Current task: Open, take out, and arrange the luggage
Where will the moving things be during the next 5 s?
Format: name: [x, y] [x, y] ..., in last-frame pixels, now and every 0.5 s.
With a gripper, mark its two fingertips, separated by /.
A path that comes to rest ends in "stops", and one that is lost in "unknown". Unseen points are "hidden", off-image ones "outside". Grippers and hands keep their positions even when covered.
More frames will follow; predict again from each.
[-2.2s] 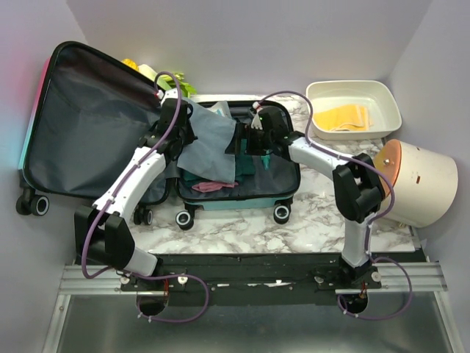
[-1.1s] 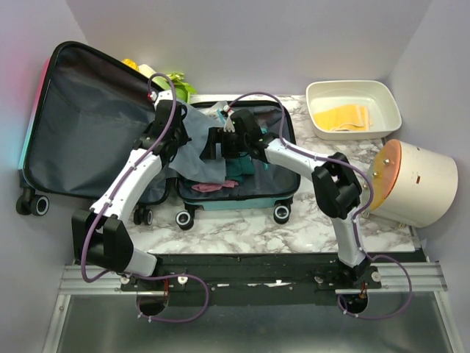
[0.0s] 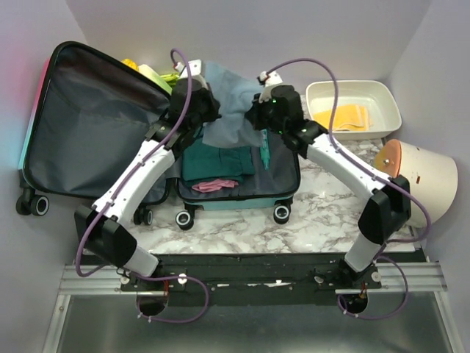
light blue folded cloth: [231, 107] [301, 96] [337, 101] [342, 96] [340, 92] [347, 105] [354, 111] stops
robot's left gripper: [218, 103]/[218, 103] [292, 92]/[292, 92] [300, 102]/[319, 100] [280, 94]/[302, 95] [275, 99]/[298, 101] [275, 100]/[298, 102] [274, 101]/[297, 103] [271, 106]/[294, 108] [254, 112]/[278, 115] [228, 124]/[253, 123] [182, 153]/[205, 145]
robot's right gripper: [250, 113]/[250, 113] [323, 94]/[323, 94] [354, 83]/[354, 83] [358, 85]/[358, 85] [348, 72]/[348, 72] [363, 96]/[363, 96] [363, 104]/[380, 99] [350, 94]/[374, 93] [332, 112]/[352, 117] [329, 106]/[349, 111] [256, 125]/[276, 120]

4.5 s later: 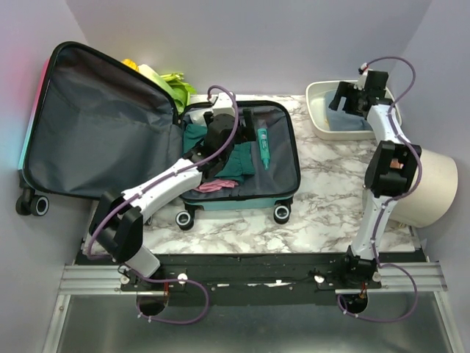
robot's left gripper: [227, 124]/[252, 123] [182, 154]/[205, 146] [164, 168]/[186, 157] [146, 175]/[167, 161] [145, 174]/[165, 159] [158, 168]/[179, 156] [181, 154]/[199, 142] [189, 158]/[205, 144] [205, 152]/[211, 147] [207, 144]/[207, 144] [209, 137]/[209, 137]
robot's right gripper: [329, 106]/[349, 110] [255, 126]/[275, 121] [205, 167]/[226, 157] [185, 170]/[199, 156] [189, 172]/[189, 172] [196, 162]/[196, 162] [200, 164]/[200, 164] [203, 164]/[203, 164] [205, 167]/[205, 167] [202, 174]/[217, 158] [225, 159]/[247, 149]

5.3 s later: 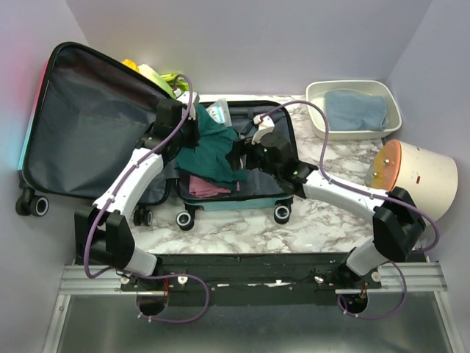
dark green garment: [209, 149] [195, 150] [187, 148] [190, 144] [222, 147] [231, 158] [233, 162] [234, 162] [246, 156] [274, 127] [296, 105]
robot's left gripper: [198, 135]/[198, 135] [175, 131]/[175, 131] [175, 132]/[175, 132] [190, 117]/[190, 117] [225, 129]/[225, 129] [241, 151]/[241, 151] [240, 154]/[240, 154] [242, 153]/[242, 153] [226, 126]/[237, 152] [207, 118]/[228, 140] [202, 117]/[226, 135]
robot's right gripper: [227, 154]/[249, 148] [213, 178]/[225, 157] [177, 183]/[187, 157] [196, 174]/[214, 152] [247, 156]/[266, 134] [260, 153]/[268, 124] [255, 165]/[252, 137] [246, 152]/[246, 152] [254, 135]/[254, 135] [282, 107]/[282, 107] [312, 82]/[312, 82]

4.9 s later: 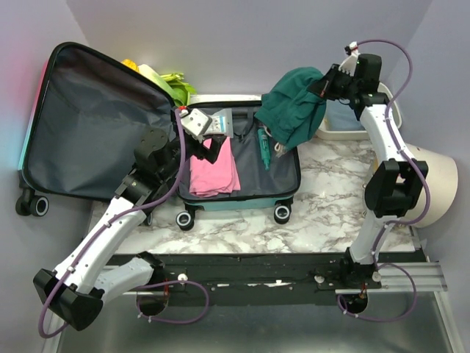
dark green garment: [292, 107] [305, 98] [323, 96] [337, 99] [347, 104] [353, 106] [353, 108] stops
robot's left gripper: [202, 117]/[226, 135] [199, 116]/[224, 132] [201, 117]/[225, 132] [203, 116]/[227, 131] [201, 115]/[226, 129] [198, 114]/[224, 128] [201, 116]/[226, 129] [202, 124]/[227, 136] [200, 125]/[225, 136] [196, 134]/[221, 140] [177, 153]/[200, 149]
robot's right gripper: [308, 88]/[308, 88] [323, 73]/[323, 73] [346, 73]/[346, 73] [358, 77]/[358, 77] [368, 87]/[377, 92] [382, 82]/[404, 92] [337, 77]/[357, 82] [342, 108]/[359, 118] [345, 107]/[360, 118] [324, 76]/[349, 73] [249, 134]/[266, 130]

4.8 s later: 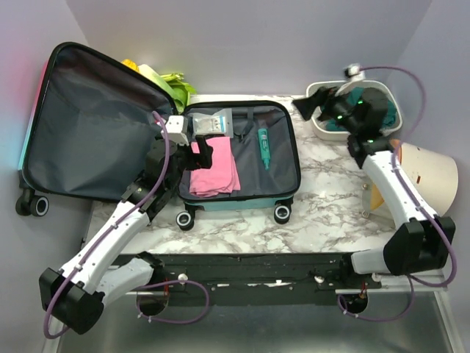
pink folded cloth: [214, 168] [214, 168] [214, 168] [214, 167] [221, 163] [251, 142] [296, 114] [324, 104] [337, 105] [348, 106] [350, 107]
robot's left gripper: [186, 146]/[211, 147] [185, 161]/[207, 157] [187, 160]/[208, 155] [183, 158]/[204, 152] [185, 157]/[206, 152] [188, 159]/[208, 154] [186, 156]/[206, 152] [182, 154]/[204, 149] [183, 152]/[204, 147] stops
robot's right gripper: [293, 101]/[312, 97] [225, 143]/[242, 142] [216, 155]/[232, 155] [217, 157]/[219, 157] [226, 151]/[227, 151] [251, 134]/[252, 134] [297, 103]/[299, 103] [330, 93]/[332, 93] [351, 91]/[352, 92] [365, 99]/[366, 100] [363, 102]/[372, 116]

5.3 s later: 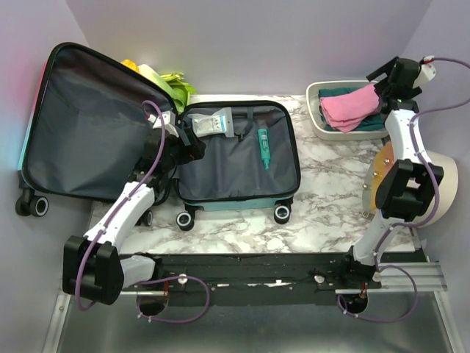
cream cylindrical organizer with orange front: [411, 183] [411, 183] [411, 183] [411, 183] [411, 183] [411, 183] [407, 179] [388, 164] [366, 154] stops
robot's left gripper: [183, 148]/[204, 144] [184, 147]/[205, 143] [183, 149]/[204, 145] [181, 153]/[201, 148] [202, 161]/[221, 160] [217, 154]/[236, 156] [217, 153]/[236, 155] [216, 153]/[235, 155] [229, 154]/[248, 158] [307, 133]/[325, 138] [339, 144]/[358, 150]
robot's right gripper: [376, 75]/[390, 95] [353, 78]/[369, 91] [358, 98]/[373, 113] [366, 73]/[388, 85] [412, 130]/[440, 147] [445, 169]/[468, 193] [440, 160]/[459, 185] [406, 150]/[423, 165] [385, 148]/[404, 163] [395, 138]/[413, 156] [388, 132]/[405, 148]

